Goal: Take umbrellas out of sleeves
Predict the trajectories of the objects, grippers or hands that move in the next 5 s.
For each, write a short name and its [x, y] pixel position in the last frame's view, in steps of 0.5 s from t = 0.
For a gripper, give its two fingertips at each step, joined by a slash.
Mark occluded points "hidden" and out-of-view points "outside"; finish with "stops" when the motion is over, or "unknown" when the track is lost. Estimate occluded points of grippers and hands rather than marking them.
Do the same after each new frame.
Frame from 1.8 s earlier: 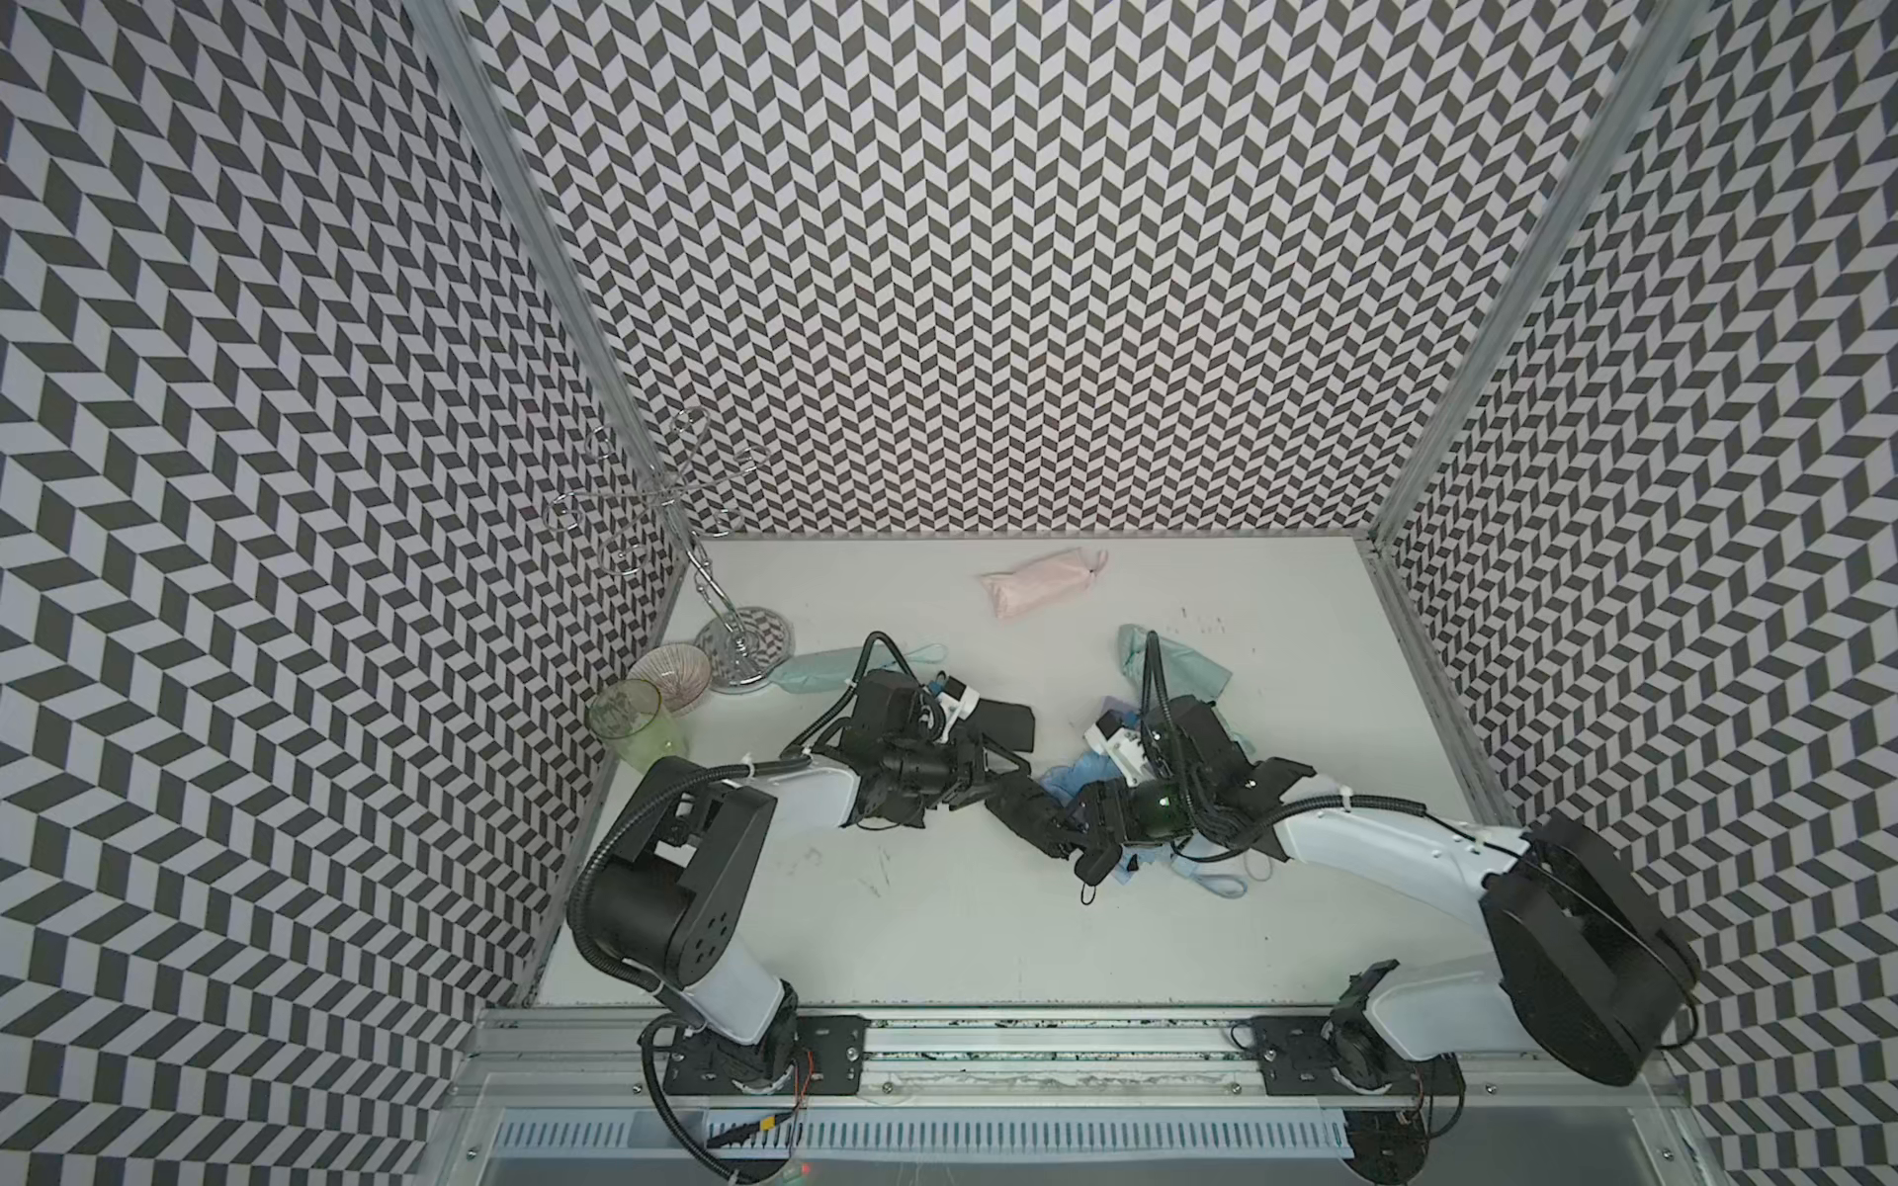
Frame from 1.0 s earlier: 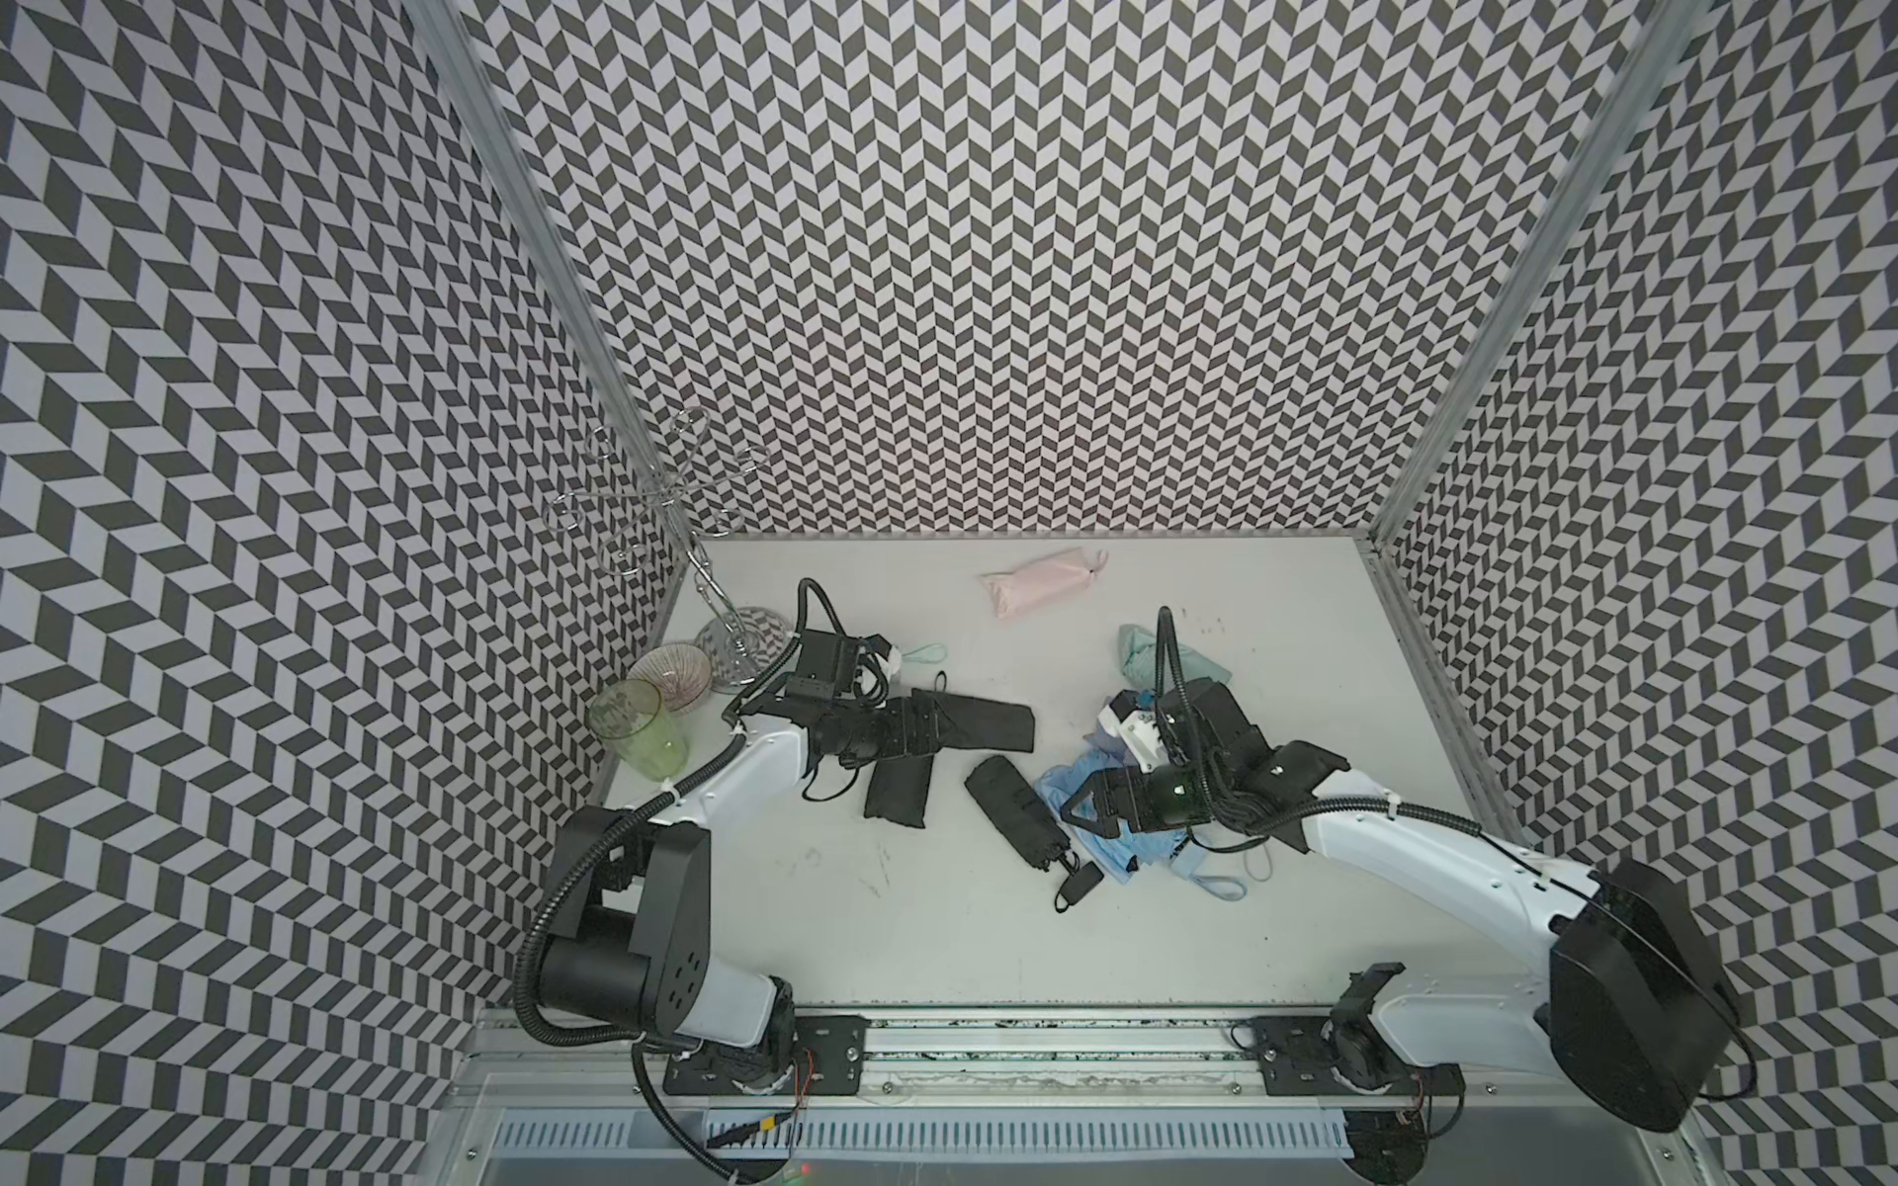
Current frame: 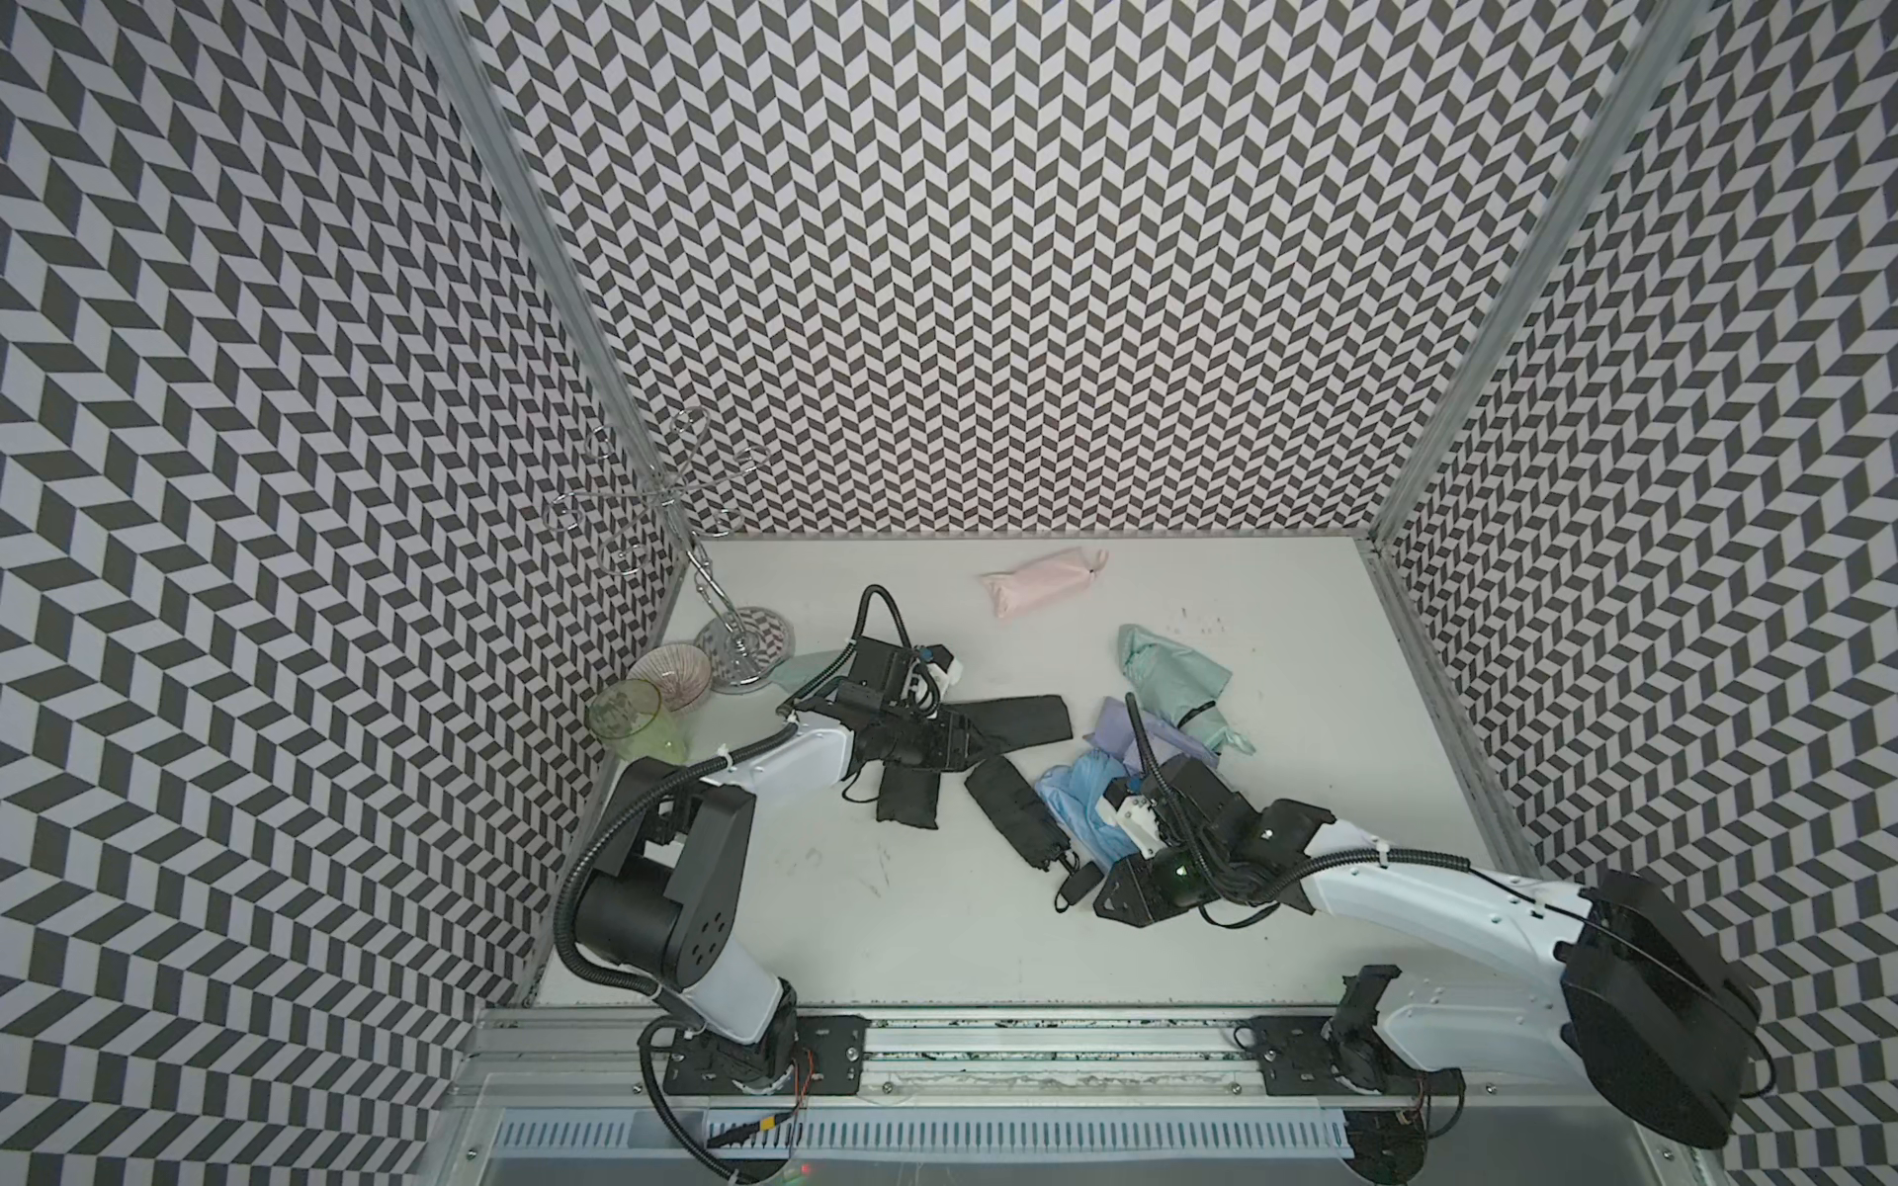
black umbrella sleeve: [914, 765] [914, 765] [914, 765] [914, 765] [914, 765] [914, 765] [913, 768] [911, 770] [919, 756] [934, 750] [958, 756]
black folded umbrella: [914, 765] [914, 765] [914, 765] [914, 765] [914, 765] [914, 765] [913, 768] [911, 770] [919, 756] [934, 750] [958, 756]
robot's left gripper: [968, 751]/[994, 751] [1006, 769]/[1021, 769] [1003, 758]/[1039, 758] [899, 711]/[964, 708] [889, 751]/[946, 750] [909, 737]/[946, 741] [921, 740]/[946, 745] [920, 739]/[945, 746] [935, 719]/[957, 732] [952, 708]/[970, 726] [987, 718]/[1000, 740]
robot's right gripper: [1095, 910]/[1112, 906] [1089, 910]/[1095, 908] [1068, 885]/[1102, 875] [1029, 820]/[1072, 804] [1028, 824]/[1069, 806] [1028, 818]/[1069, 803] [1053, 777]/[1092, 770] [1068, 767]/[1104, 763] [1086, 742]/[1118, 743] [1098, 736]/[1128, 738] [1108, 726]/[1134, 730]

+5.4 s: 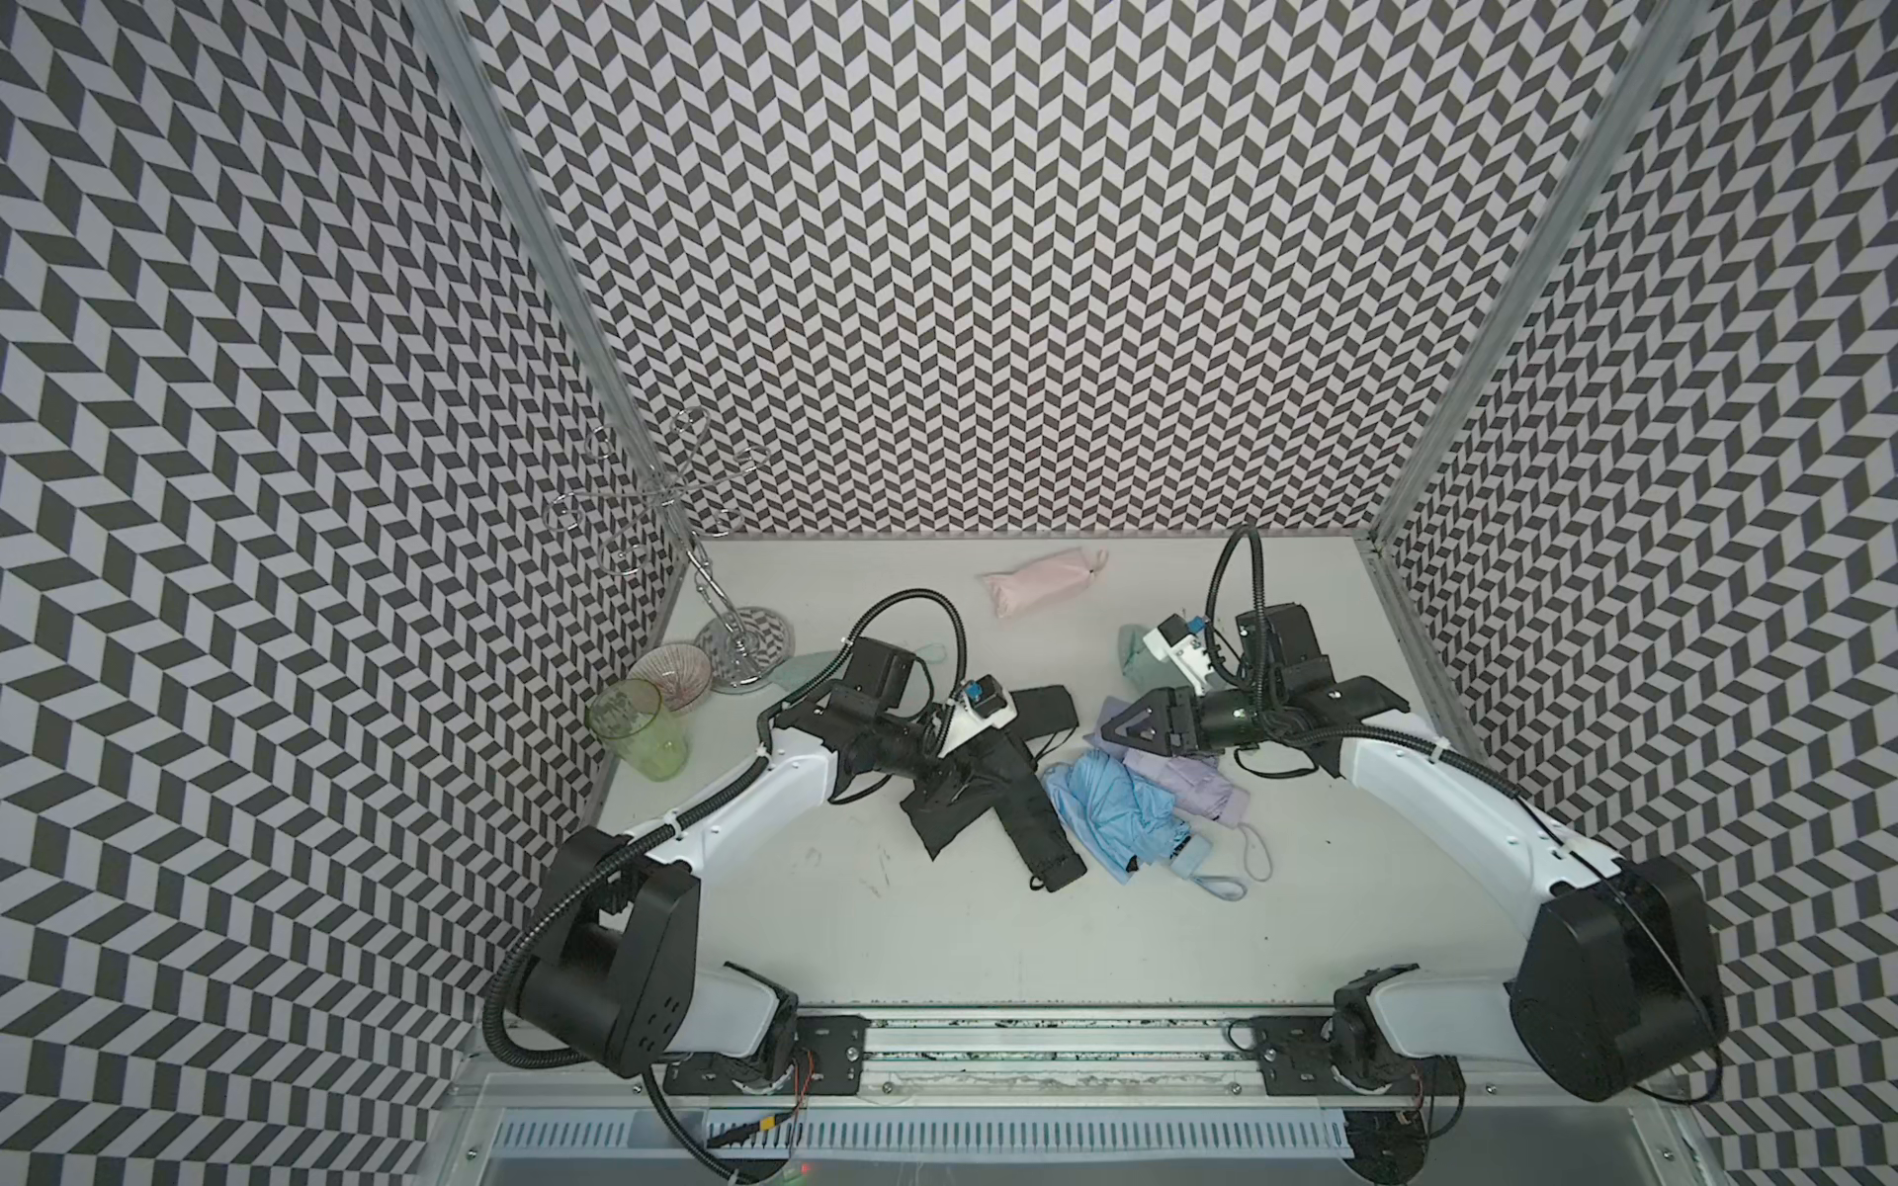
black umbrella sleeve: [967, 789] [940, 774] [943, 798] [952, 851] [958, 875] [958, 884] [958, 893] stops
black folded umbrella: [967, 789] [940, 774] [943, 798] [952, 851] [959, 875] [960, 884] [961, 893] stops
light blue umbrella: [1118, 815] [1118, 815] [1118, 815] [1123, 818] [1121, 808] [1116, 789] [1112, 774] stops
robot's left gripper: [999, 758]/[1007, 785] [962, 740]/[978, 749] [969, 760]/[982, 781] [969, 829]/[977, 857] [997, 860]/[1000, 889] [982, 842]/[987, 872] [996, 869]/[996, 900] stops
robot's right gripper: [1104, 731]/[1127, 735] [1095, 780]/[1120, 784] [1074, 774]/[1097, 775] [1044, 789]/[1056, 786] [1046, 843]/[1054, 843] [1036, 869]/[1046, 870] [1064, 841]/[1070, 838] [1037, 866]/[1042, 862] [1042, 865]/[1049, 859] [1036, 885]/[1039, 879] [1029, 900]/[1033, 895]

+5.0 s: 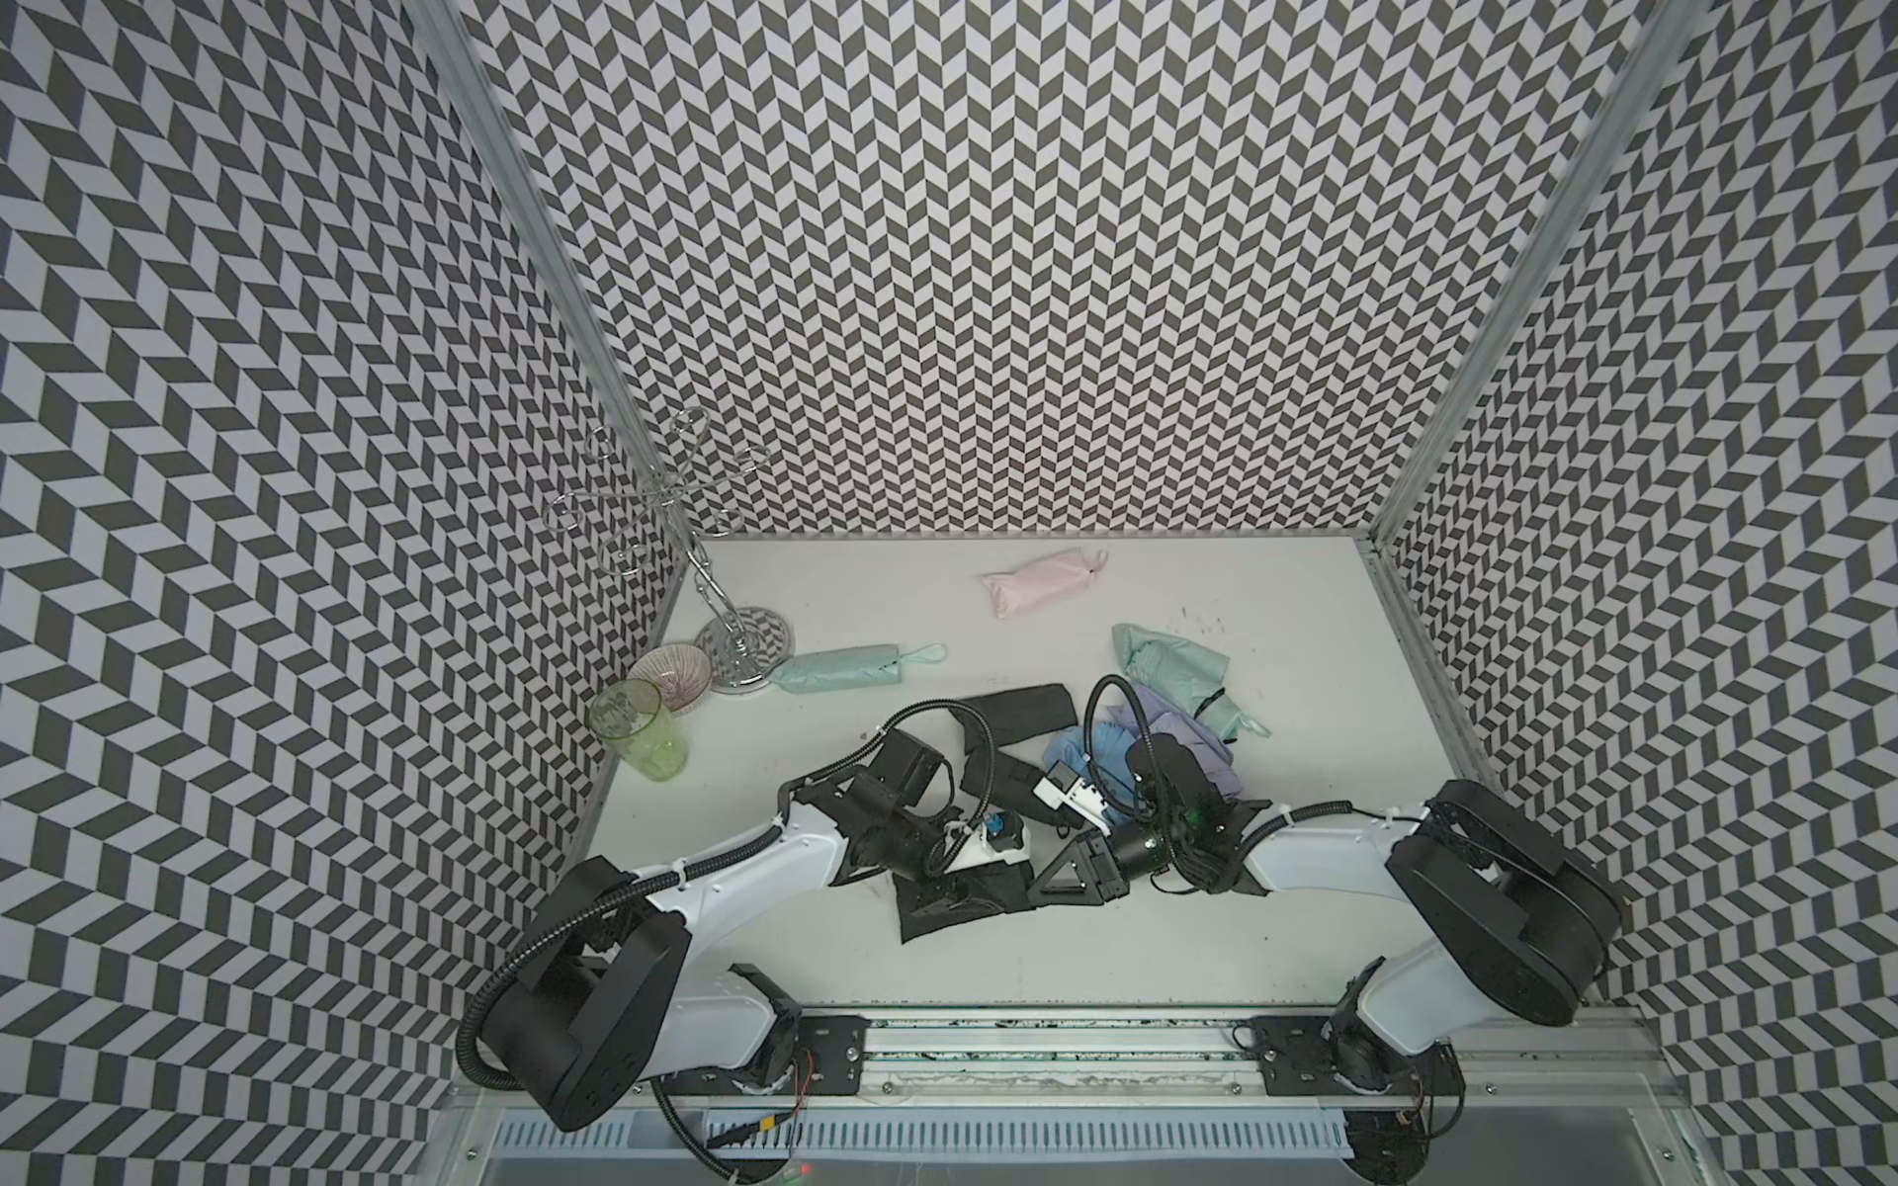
black umbrella sleeve: [964, 898] [955, 901] [951, 905] [949, 907] [953, 909] [957, 911] [961, 913] [979, 910] [1008, 884] stops
black folded umbrella: [967, 898] [958, 901] [954, 905] [952, 907] [956, 909] [960, 911] [964, 913] [982, 910] [1014, 884] stops
robot's left gripper: [1004, 876]/[1002, 909] [997, 880]/[996, 913] [992, 885]/[991, 918] [991, 887]/[990, 920] [996, 887]/[994, 920] [999, 887]/[997, 920] [999, 893]/[997, 925] [1010, 850]/[1011, 923] [965, 768]/[1010, 803] [930, 874]/[976, 847] [953, 892]/[987, 866]
robot's right gripper: [1028, 900]/[1032, 895] [1019, 896]/[1022, 892] [1015, 895]/[1020, 889] [1013, 892]/[1018, 886] [1011, 891]/[1017, 883] [1009, 890]/[1013, 883] [1006, 897]/[1010, 891] [1022, 874]/[1026, 871] [1058, 856]/[1062, 855] stops

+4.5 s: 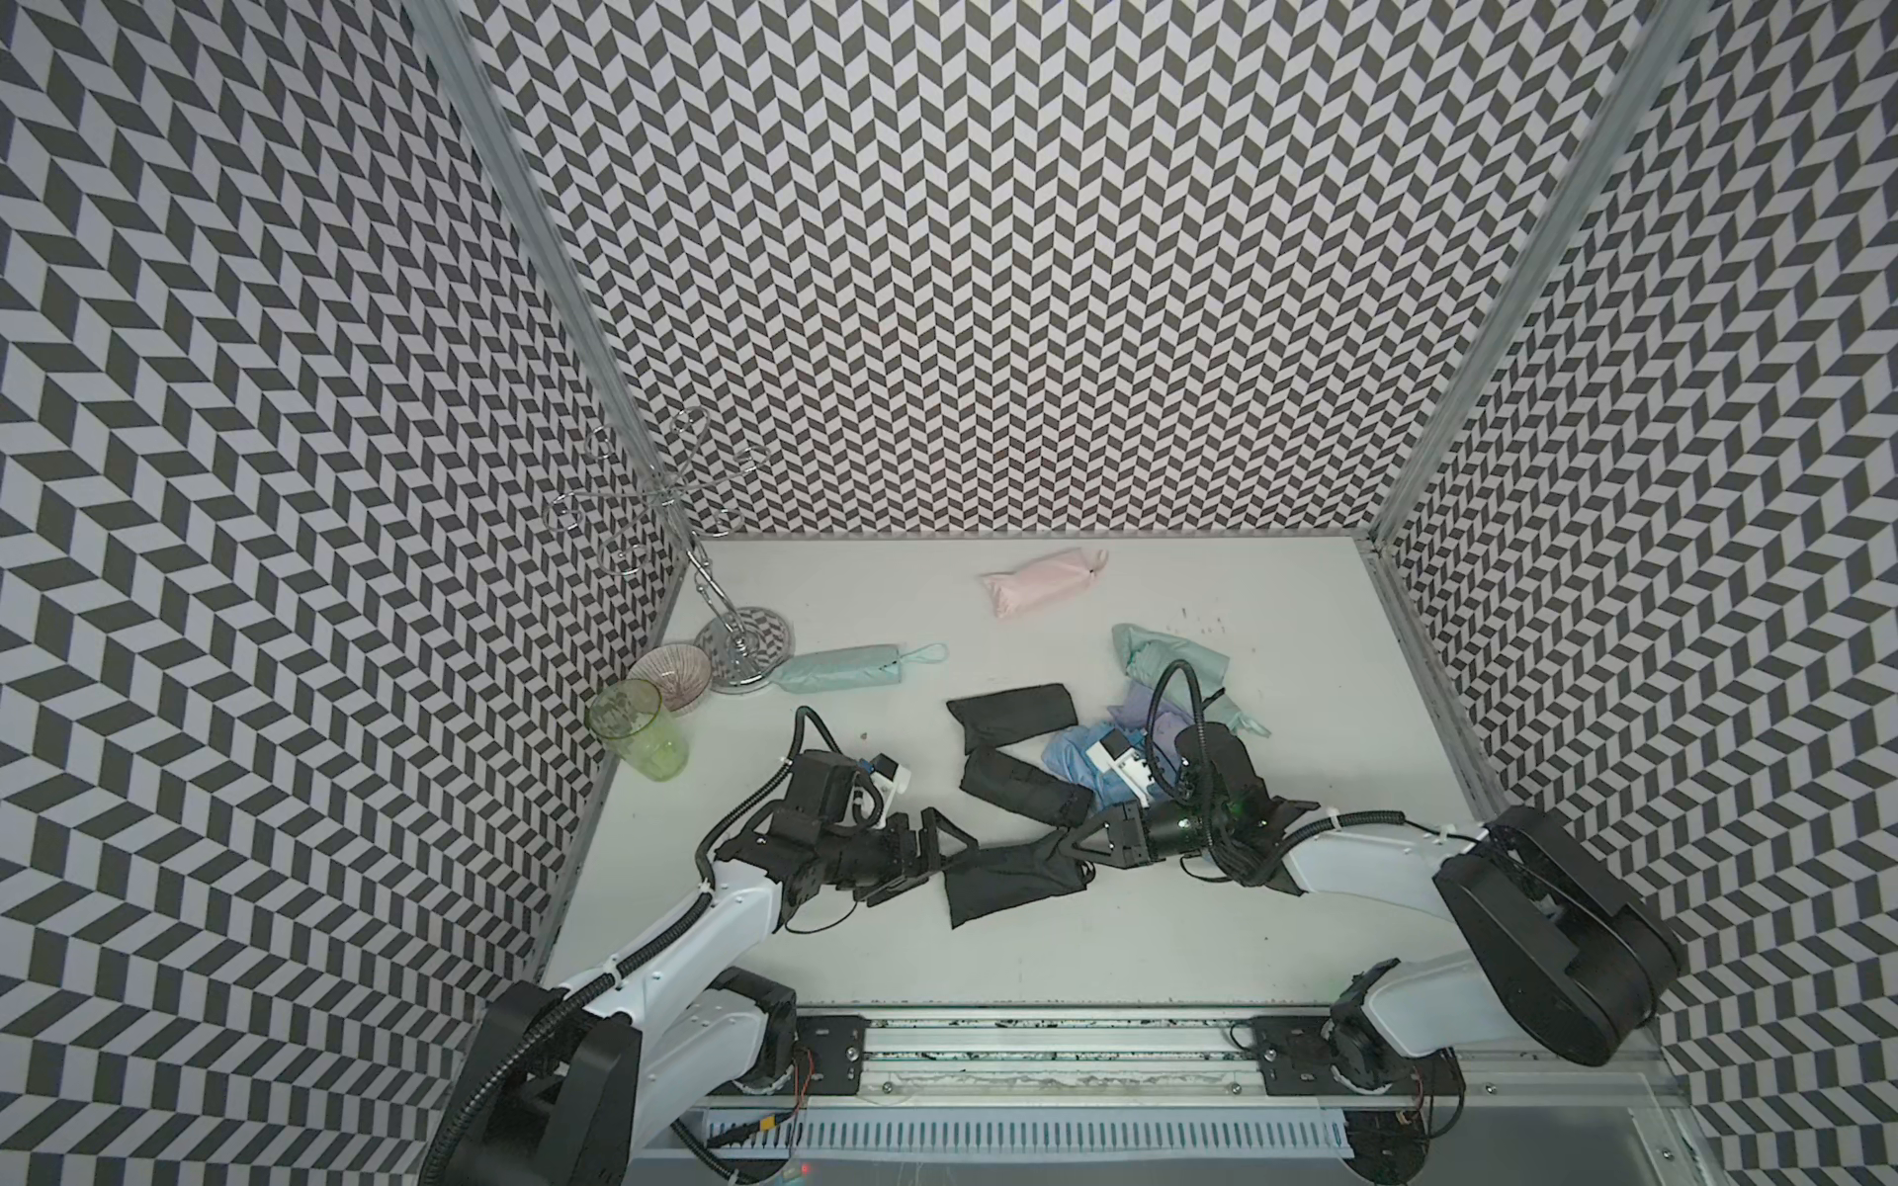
black umbrella sleeve: [1014, 878] [1014, 878] [1024, 868] [1028, 874] [1026, 870] [1028, 860] [992, 824] [938, 788] [911, 777] [915, 784] [928, 797]
black folded umbrella: [1020, 875] [1020, 875] [1030, 865] [1038, 872] [1039, 870] [1045, 860] [1080, 844] [1107, 818] [1089, 840] [1070, 865] [1064, 868]
robot's left gripper: [930, 874]/[976, 847] [953, 892]/[987, 866] [970, 883]/[971, 882] [974, 880]/[975, 879] [963, 878]/[996, 849] [974, 870]/[976, 869] [941, 817]/[942, 817] [879, 765]/[880, 764] [864, 758]/[865, 757] [867, 771]/[868, 770] [869, 781]/[870, 780]
robot's right gripper: [1061, 848]/[1067, 848] [1062, 847]/[1069, 848] [1065, 835]/[1074, 837] [1063, 872]/[1070, 874] [1063, 869]/[1071, 870] [1068, 865]/[1075, 866] [1107, 846]/[1114, 848] [1149, 814]/[1153, 815] [1131, 825]/[1134, 827] [1095, 876]/[1103, 878] [1086, 866]/[1094, 868]

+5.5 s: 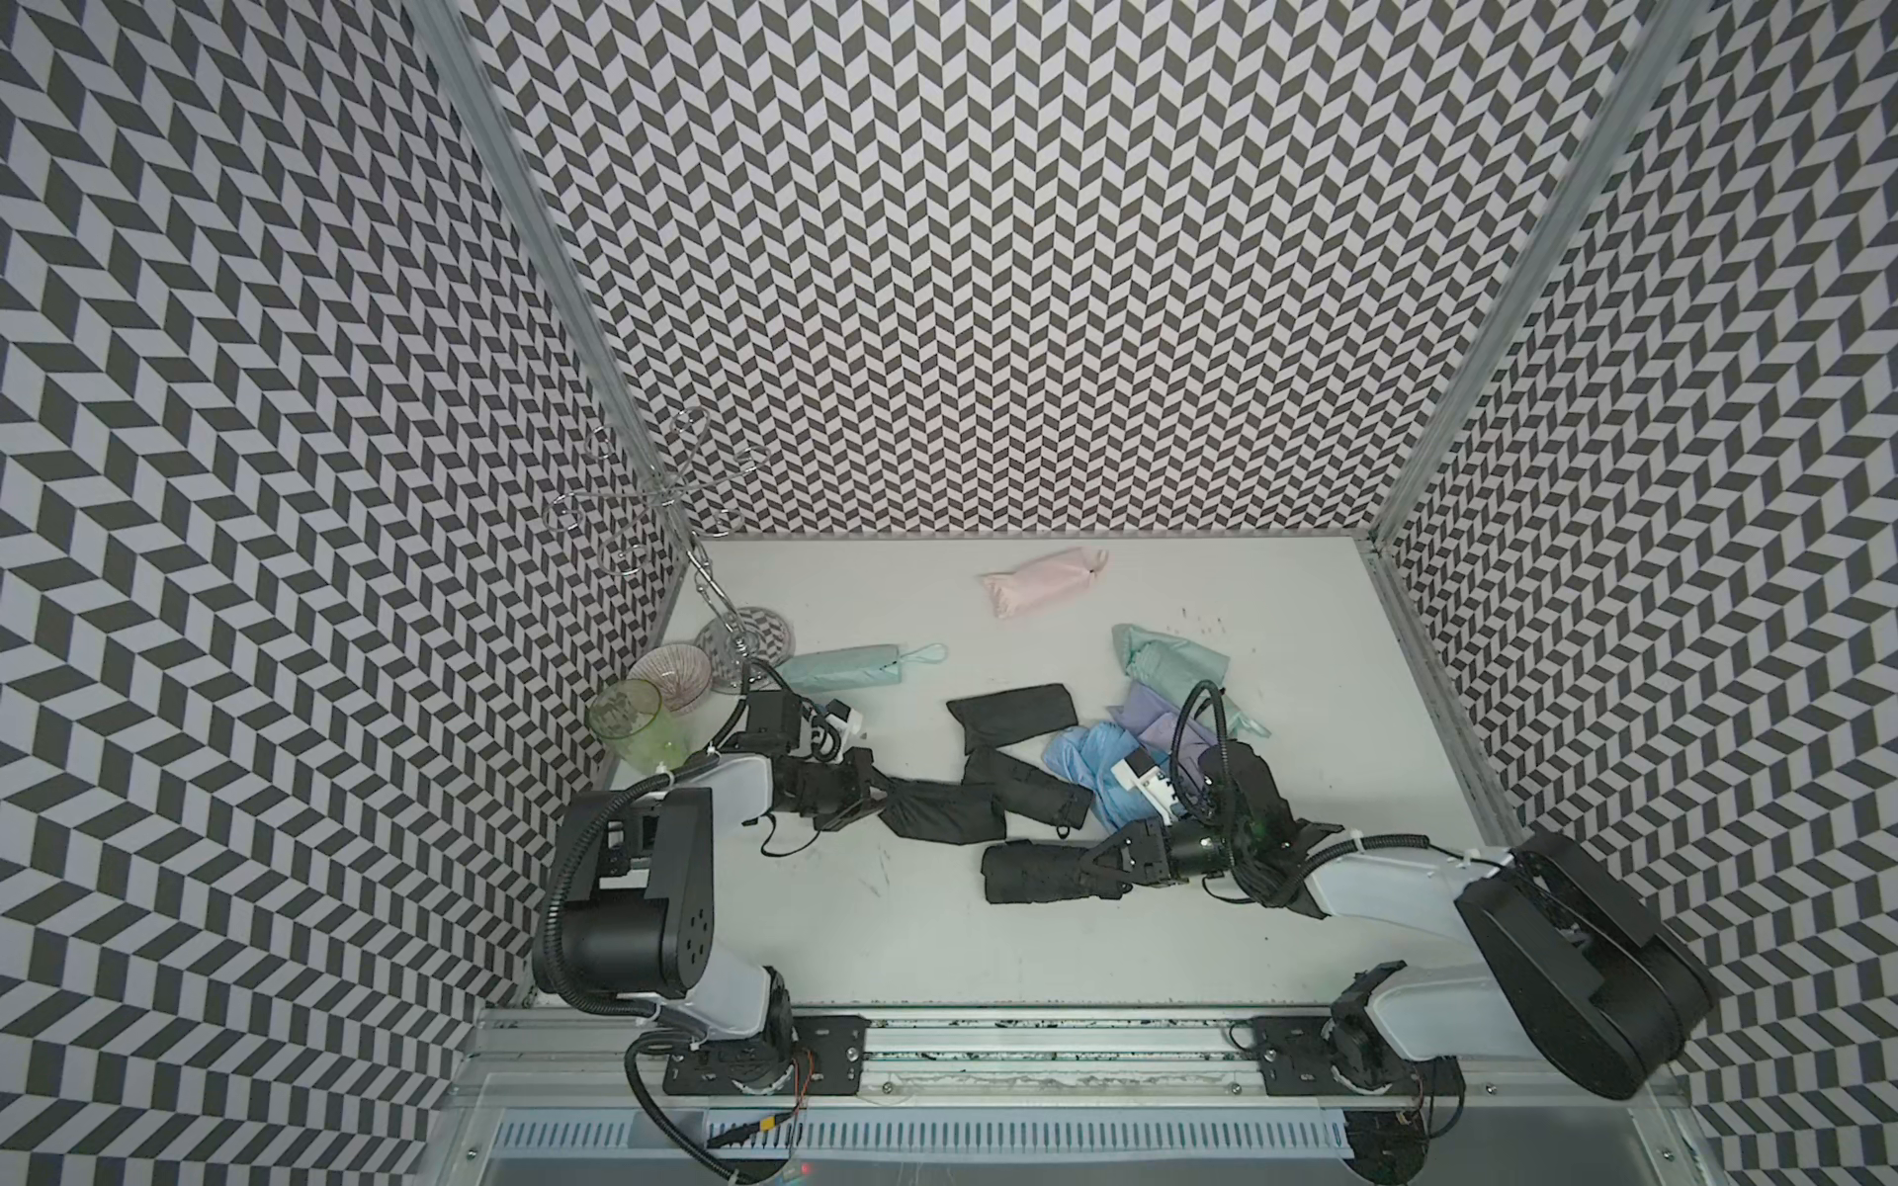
black umbrella sleeve: [940, 809] [965, 832] [979, 848] stops
pink umbrella in sleeve: [1041, 581] [1041, 581] [1041, 581] [1041, 581] [1041, 581] [1042, 583] [1043, 585] [1044, 587] [1035, 655] [1035, 649] [1002, 643]
robot's left gripper: [902, 794]/[904, 793] [945, 817]/[946, 816] [926, 819]/[951, 805] [893, 703]/[933, 695] [979, 584]/[1029, 613] [1011, 569]/[1052, 610] [1016, 574]/[1046, 607] [1022, 602]/[1034, 618] [991, 650]/[1027, 694] [1008, 652]/[1030, 678] [984, 656]/[998, 671]
robot's right gripper: [1081, 865]/[1088, 866] [1075, 844]/[1079, 845] [1074, 873]/[1081, 875] [1065, 823]/[1094, 823] [1080, 740]/[1116, 746] [1078, 726]/[1108, 731] [1090, 733]/[1119, 739] [1093, 725]/[1121, 731] [1091, 724]/[1117, 731] [1097, 725]/[1123, 730] [1101, 685]/[1128, 690]

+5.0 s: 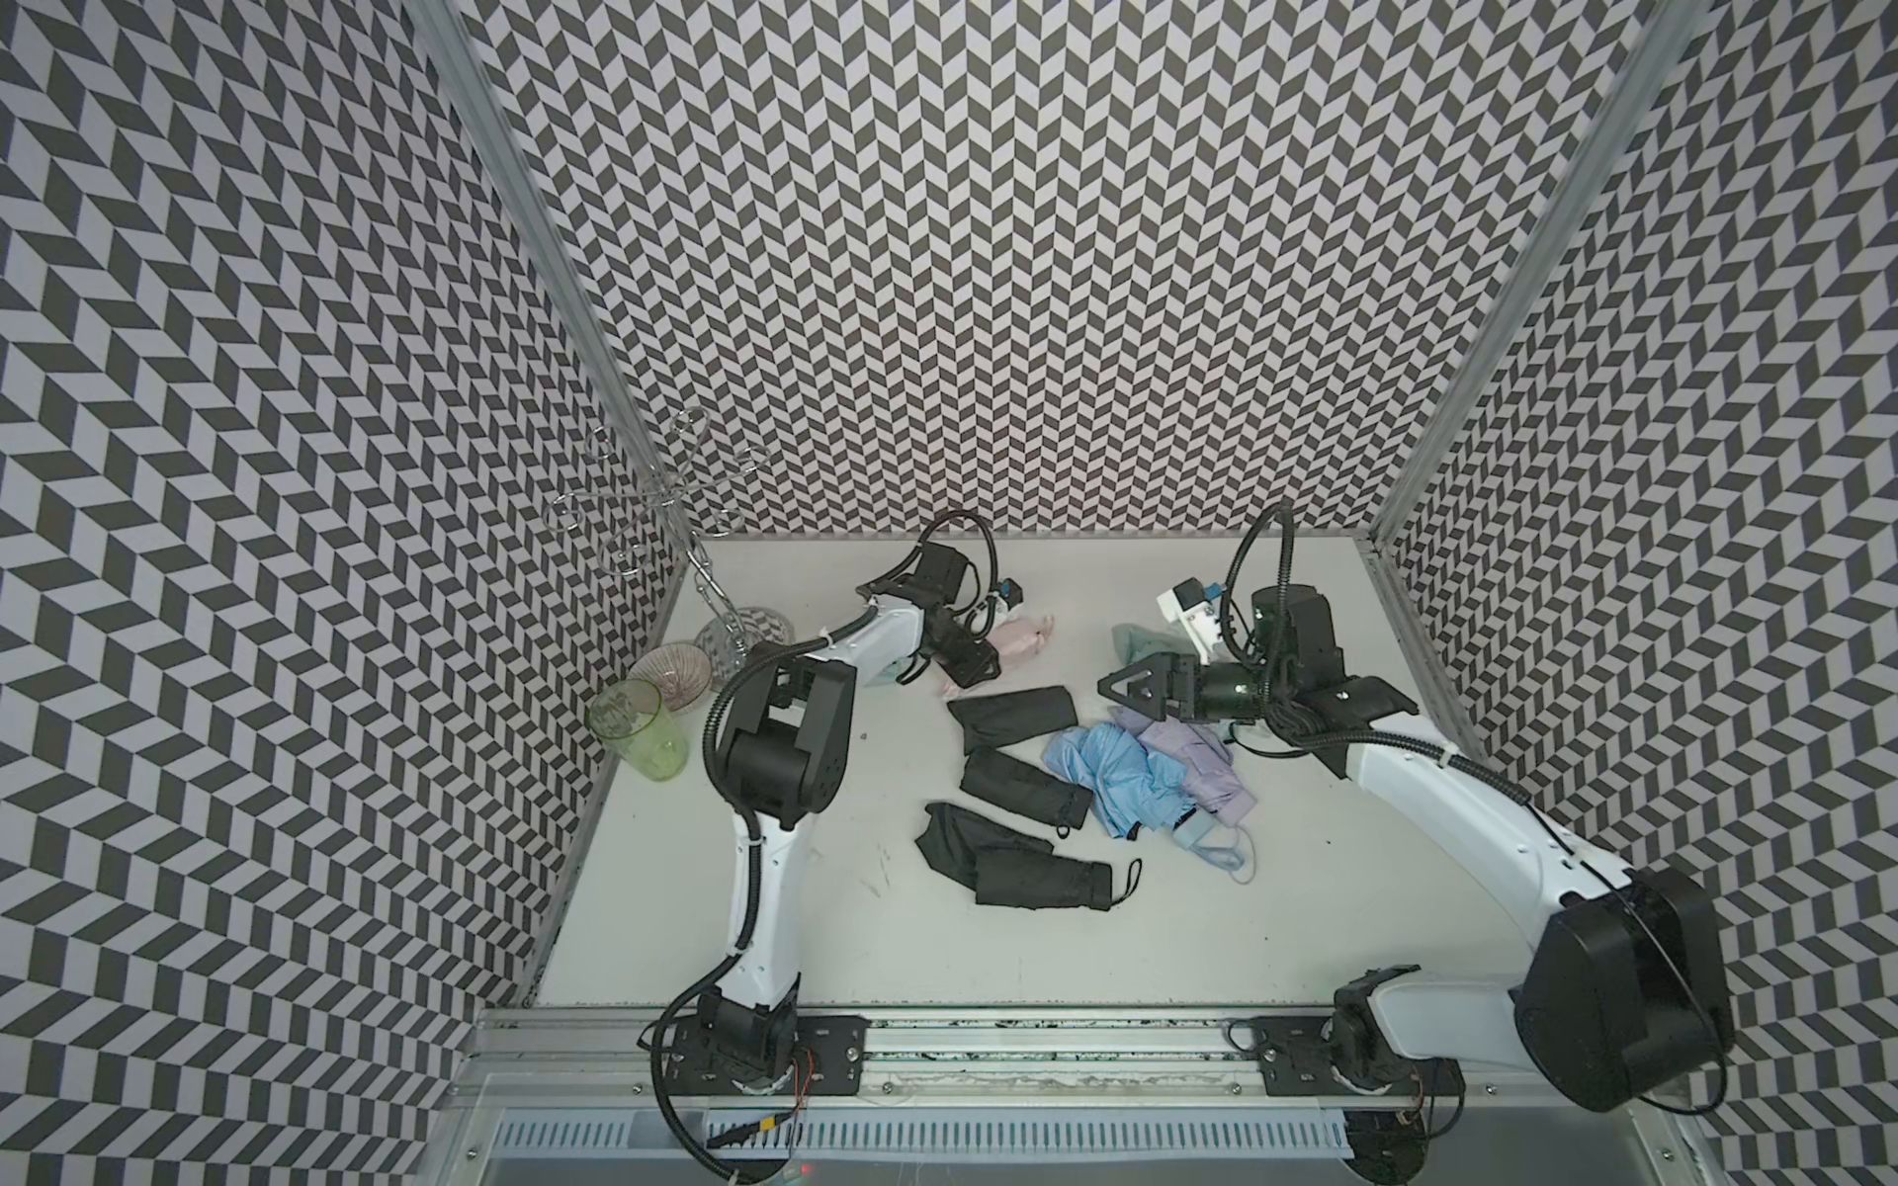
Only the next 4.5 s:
pink umbrella in sleeve: [1002, 643] [1005, 653] [1029, 726] stops
robot's left gripper: [984, 656]/[998, 671] [972, 634]/[983, 659] [1020, 732]/[1019, 767] [1027, 732]/[1024, 766] [1018, 719]/[1017, 752] stops
robot's right gripper: [1101, 685]/[1128, 690] [1105, 628]/[1132, 636] [1109, 680]/[1131, 688] [1092, 688]/[1107, 695] [1085, 704]/[1094, 712] [1080, 698]/[1086, 707] [1077, 703]/[1082, 714] [1066, 705]/[1073, 716] [1052, 711]/[1064, 719] [1055, 721]/[1070, 729]

